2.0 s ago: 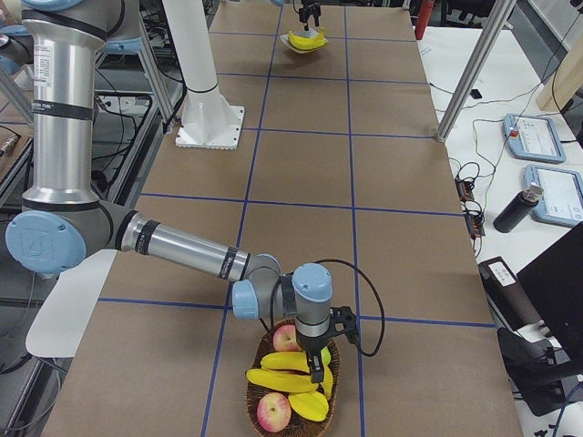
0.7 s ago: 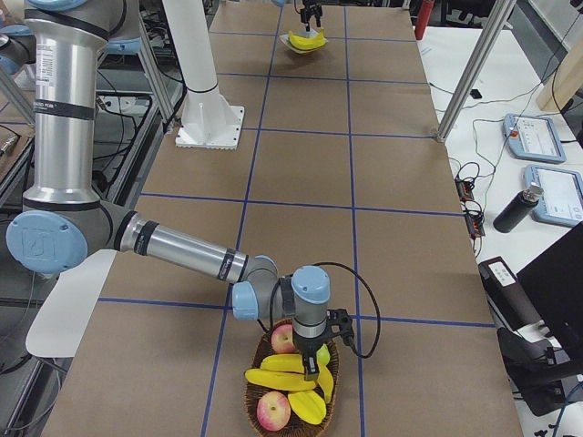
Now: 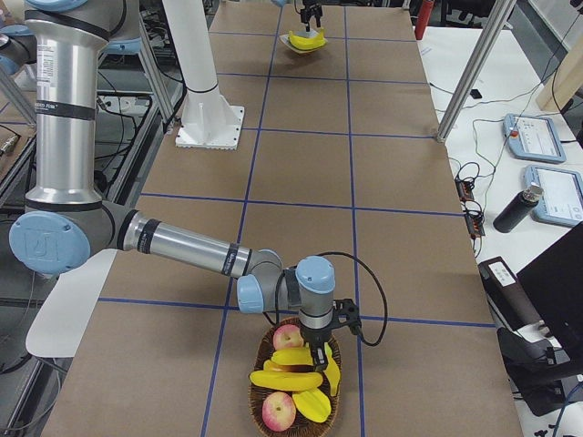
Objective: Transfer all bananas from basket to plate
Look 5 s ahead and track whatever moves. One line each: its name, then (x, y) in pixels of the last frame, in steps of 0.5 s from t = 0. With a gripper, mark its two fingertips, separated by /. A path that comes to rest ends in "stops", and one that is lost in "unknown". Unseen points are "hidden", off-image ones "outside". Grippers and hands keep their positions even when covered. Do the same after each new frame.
curved yellow banana: (311, 362) (332, 327) (353, 291) (371, 234) (367, 142) (357, 102) (350, 78) (345, 66) (341, 58) (338, 52) (335, 50)
robot's left gripper: (319, 30)/(309, 34) (319, 30)/(309, 35) (320, 31)/(311, 35) (325, 32)/(317, 36) (334, 34)/(327, 36) (345, 36)/(342, 32) (335, 47)/(332, 39) (329, 51)/(326, 43) (326, 52)/(322, 43) (322, 53)/(318, 46) (321, 53)/(319, 50)
robot's right gripper: (315, 351)/(320, 368) (328, 348)/(332, 364) (358, 309)/(362, 325) (377, 214)/(378, 228) (373, 136)/(371, 147) (358, 89)/(355, 100) (354, 68)/(350, 80) (345, 55)/(342, 67) (340, 47)/(337, 59) (338, 43)/(336, 56) (337, 42)/(334, 57)

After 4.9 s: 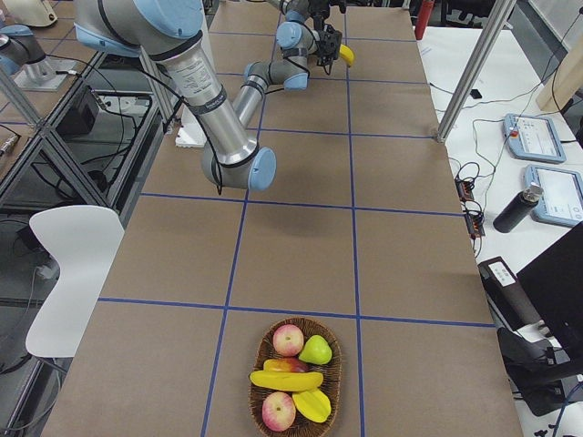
curved yellow banana: (337, 51) (327, 45) (318, 40) (314, 31) (316, 20) (315, 17) (312, 20) (310, 24) (307, 29) (304, 34) (303, 36)
robot's left gripper: (321, 53)/(319, 49) (319, 53)/(317, 50) (309, 45)/(306, 43) (303, 35)/(300, 36) (307, 22)/(302, 24) (310, 14)/(306, 18) (306, 15)/(302, 20) (303, 22)/(298, 26) (307, 20)/(296, 29) (315, 22)/(304, 31) (319, 22)/(308, 31)
robot's right gripper: (337, 43)/(335, 56) (334, 45)/(330, 69) (346, 82)/(342, 105) (354, 126)/(352, 148) (357, 159)/(357, 181) (354, 173)/(356, 197) (348, 195)/(353, 221) (344, 205)/(350, 232) (344, 207)/(349, 234) (339, 228)/(344, 256) (319, 290)/(328, 322)

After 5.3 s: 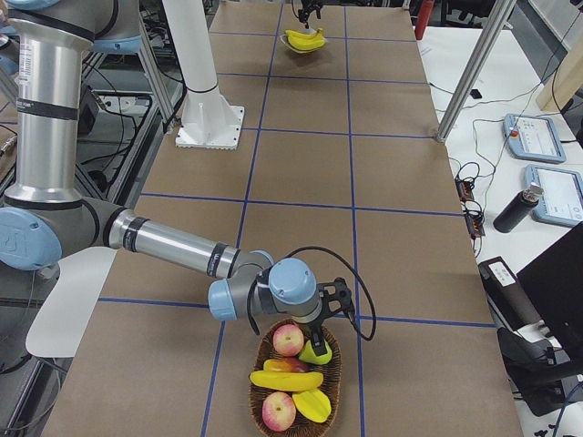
long yellow banana: (286, 381) (286, 381) (286, 381) (286, 381) (295, 374) (303, 367) (315, 348) (334, 300) (352, 251) (352, 191) (352, 131)
robot's left gripper: (320, 22)/(308, 31) (320, 22)/(309, 31) (320, 22)/(309, 31) (320, 22)/(309, 31) (320, 22)/(310, 31) (321, 22)/(310, 31) (321, 22)/(310, 31) (324, 23)/(314, 32) (334, 27)/(326, 35) (334, 37)/(328, 40) (325, 54)/(319, 52)
robot's right gripper: (310, 323)/(319, 357) (304, 352)/(312, 388) (302, 360)/(308, 394) (299, 364)/(305, 395) (300, 370)/(303, 391) (311, 362)/(314, 379) (330, 344)/(334, 361) (353, 295)/(355, 312) (362, 230)/(363, 244) (364, 179)/(363, 192) (363, 128)/(361, 139)

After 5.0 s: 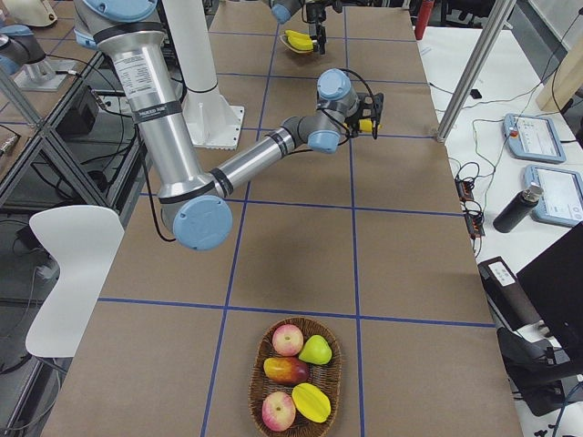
long yellow banana: (352, 125) (347, 90) (335, 79) (329, 74) (325, 70) (320, 64) (315, 48) (311, 35) (310, 40) (311, 38) (314, 28)
robot's left gripper: (324, 55)/(318, 53) (316, 62)/(309, 58) (314, 62)/(306, 58) (313, 63)/(305, 59) (307, 67)/(299, 62) (304, 68)/(300, 66) (304, 69)/(300, 67) (303, 68)/(300, 68) (300, 56)/(297, 57) (305, 37)/(302, 40) (310, 20)/(306, 24)
robot's right gripper: (362, 123)/(360, 134) (350, 84)/(348, 95) (337, 74)/(335, 84) (328, 65)/(326, 76) (325, 62)/(323, 72) (322, 61)/(321, 72) (324, 51)/(321, 73) (336, 75)/(331, 97) (344, 106)/(341, 127) (348, 120)/(346, 141) (348, 122)/(346, 143)

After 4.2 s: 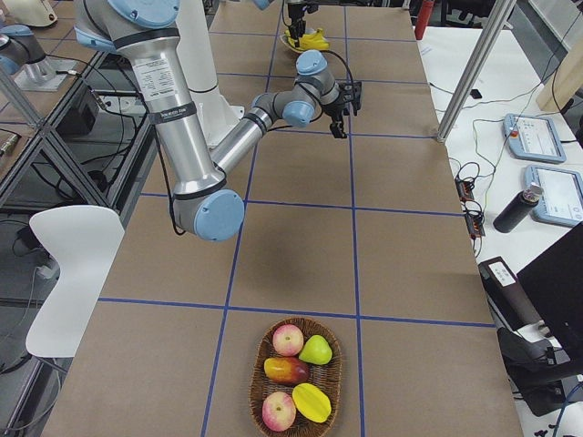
long yellow banana: (309, 43) (312, 33) (315, 24) (317, 19) (314, 24) (311, 28) stops
robot's left gripper: (301, 48)/(298, 50) (307, 27)/(303, 30) (311, 18)/(307, 22) (309, 19)/(305, 23) (305, 23)/(301, 27) (306, 23)/(298, 30) (309, 23)/(299, 32) (312, 19)/(302, 27) (319, 4)/(310, 12) outside outside
robot's right gripper: (347, 115)/(344, 136) (348, 121)/(346, 142) (348, 122)/(346, 143) (348, 123)/(346, 144) (348, 124)/(345, 145) (348, 124)/(346, 145) (348, 124)/(346, 145) (351, 131)/(349, 152) (352, 161)/(353, 183) (340, 204)/(345, 229) (316, 227)/(316, 256)

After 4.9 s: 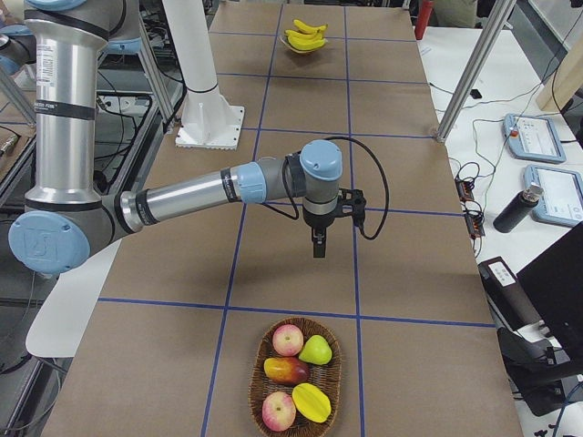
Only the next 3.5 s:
robot's right gripper: (320, 224)/(321, 253) (312, 234)/(312, 263) (311, 237)/(311, 266) (310, 239)/(310, 268) (309, 241)/(308, 270) (310, 241)/(308, 271) (316, 237)/(317, 266) (318, 237)/(320, 266)

